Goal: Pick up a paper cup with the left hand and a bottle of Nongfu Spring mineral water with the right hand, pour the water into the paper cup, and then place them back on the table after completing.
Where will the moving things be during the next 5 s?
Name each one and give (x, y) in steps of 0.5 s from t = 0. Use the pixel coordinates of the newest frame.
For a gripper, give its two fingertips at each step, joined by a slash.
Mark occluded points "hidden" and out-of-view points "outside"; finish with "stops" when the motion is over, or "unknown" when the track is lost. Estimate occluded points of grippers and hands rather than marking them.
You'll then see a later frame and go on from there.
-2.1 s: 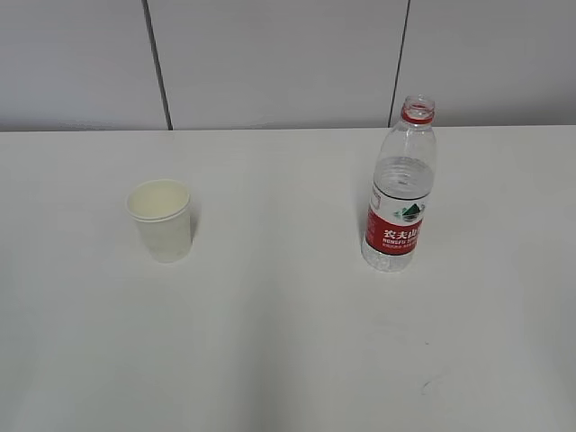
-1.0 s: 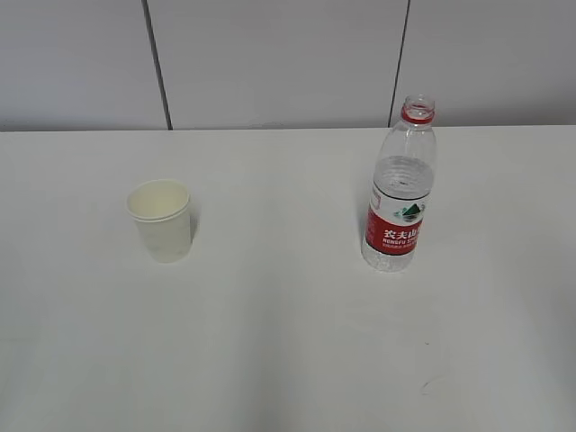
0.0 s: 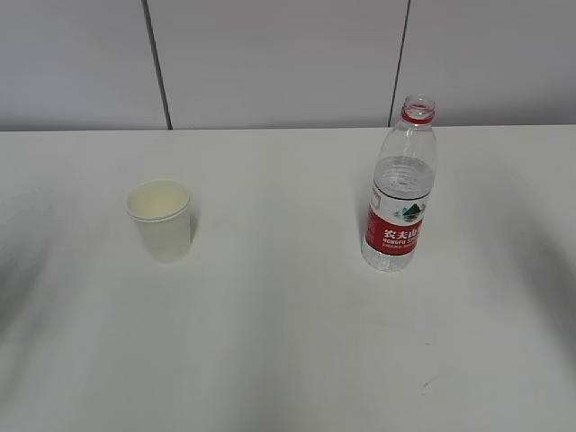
robot's left gripper: outside (23, 199)/(45, 201) (64, 268)/(83, 272) (94, 251)/(121, 263) (115, 231)/(157, 249) (160, 215)/(197, 232) (166, 218)/(190, 228) stops
robot's right gripper: outside outside (572, 122)/outside (574, 109)/outside outside outside (573, 98)/outside (493, 165)/(543, 149) (438, 182)/(478, 168) (436, 198)/(475, 186) (424, 205)/(465, 189)

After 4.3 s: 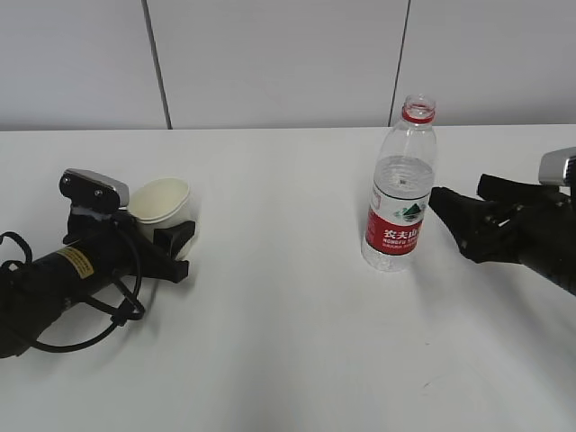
white paper cup: (165, 219) (165, 219) (165, 219) (165, 219) (165, 219) (165, 219) (170, 222) (179, 228) (191, 231) (210, 238) (214, 239)
robot's left gripper: (166, 218)/(189, 227) (166, 218)/(189, 227) (166, 218)/(189, 227) (167, 218)/(189, 227) (167, 218)/(189, 227) (167, 218)/(189, 227) (172, 220)/(194, 230) (185, 226)/(205, 238) (201, 229)/(219, 242) (222, 237)/(240, 251) (222, 236)/(240, 251)
robot's right gripper: (436, 198)/(475, 187) (431, 201)/(470, 188) (415, 197)/(457, 180) (376, 225)/(413, 208) (372, 216)/(409, 202) (369, 210)/(403, 196) (373, 208)/(399, 197) (374, 207)/(399, 197) (371, 210)/(396, 198) stops

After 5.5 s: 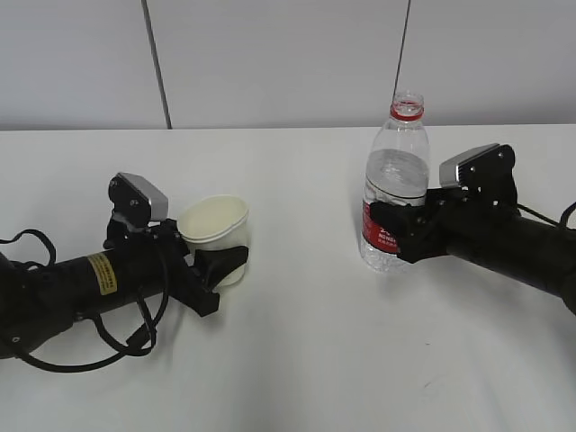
white paper cup: (217, 240) (224, 236) (255, 221) (271, 204) (272, 199) (270, 198) (269, 196) stops
clear water bottle with red label: (395, 186) (398, 177) (377, 169) (367, 155) (364, 143) (361, 132) (357, 121) (362, 120) (365, 116) (366, 115) (367, 112)
robot's left gripper: (225, 238)/(242, 253) (233, 233)/(250, 248) (263, 213)/(279, 229) (281, 201)/(296, 217) (279, 196)/(296, 212) (278, 195)/(295, 210) stops
robot's right gripper: (373, 210)/(394, 197) (380, 204)/(401, 190) (364, 195)/(382, 177) (362, 178)/(377, 155) (367, 159)/(379, 132) (375, 142)/(383, 113) (362, 132)/(366, 101) (369, 130)/(370, 99) (374, 125)/(373, 94) (375, 121)/(373, 90) (378, 116)/(374, 86)

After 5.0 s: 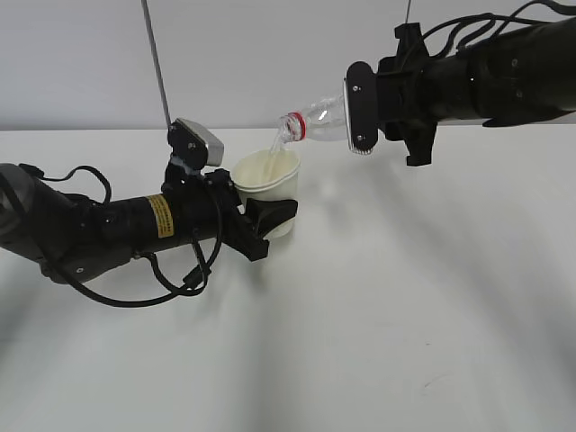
white paper cup: (267, 193) (267, 193) (267, 193) (267, 193) (267, 193) (267, 193) (267, 193) (266, 192) (264, 189) (262, 187) (244, 180)
clear water bottle with red label: (367, 112) (367, 112) (367, 111) (367, 111) (367, 110) (367, 110) (367, 110) (364, 107) (362, 99) (363, 91) (369, 83)
robot's left gripper: (276, 191)/(293, 206) (276, 191)/(293, 206) (276, 191)/(293, 206) (276, 192)/(293, 206) (276, 192)/(293, 207) (276, 192)/(293, 207) (276, 192)/(293, 207) (274, 189)/(291, 203) (272, 187)/(290, 200) (272, 187)/(290, 200) (257, 181)/(275, 193)
robot's right gripper: (378, 116)/(374, 86) (378, 115)/(374, 85) (378, 115)/(374, 85) (378, 115)/(374, 84) (378, 114)/(374, 83) (379, 114)/(374, 83) (379, 113)/(374, 83) (375, 114)/(374, 83) (370, 114)/(377, 84) (365, 112)/(382, 87) (362, 109)/(384, 90)

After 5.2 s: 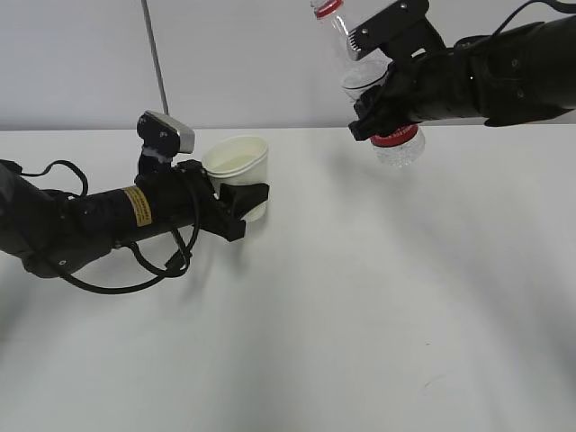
white paper cup: (239, 178) (205, 171) (187, 179) (179, 187) stops
clear water bottle with red label: (371, 81) (374, 84) (374, 83) (374, 83) (374, 83) (375, 83) (375, 83) (377, 85) (386, 92) (402, 97) (409, 103)
robot's left gripper: (246, 177)/(264, 189) (212, 170)/(230, 179) (192, 176)/(211, 185) (182, 188)/(202, 195) (183, 187)/(203, 194) (179, 183)/(206, 193) (168, 187)/(199, 197) (150, 191)/(184, 200) stops
robot's right gripper: (361, 108)/(384, 91) (359, 111)/(383, 96) (359, 110)/(384, 97) (359, 110)/(383, 97) (359, 110)/(383, 97) (359, 110)/(383, 97) (358, 111)/(383, 98) (360, 112)/(384, 100) (370, 118)/(396, 110) (405, 116)/(432, 111) (392, 131)/(415, 122)

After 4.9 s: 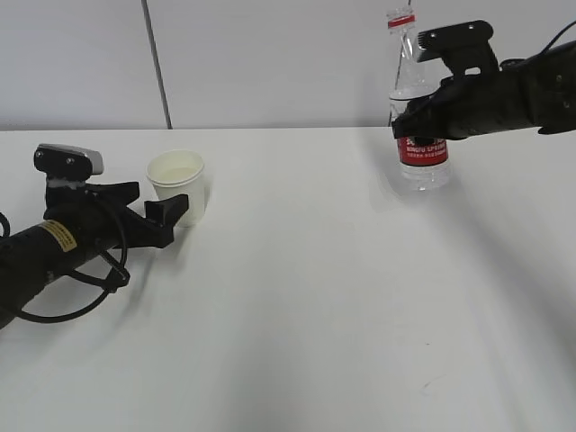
clear water bottle with red label: (415, 102) (388, 108) (381, 105) (391, 102) (386, 115) (380, 129) (377, 137) (375, 139) (386, 141) stops
robot's right gripper: (398, 126)/(421, 118) (380, 145)/(399, 132) (369, 120)/(387, 109) (374, 139)/(389, 130) (366, 156)/(380, 147) (361, 160)/(375, 151) (361, 160)/(374, 151) (355, 171)/(375, 155) (370, 176)/(388, 162) (369, 180)/(388, 164) (372, 182)/(391, 164)

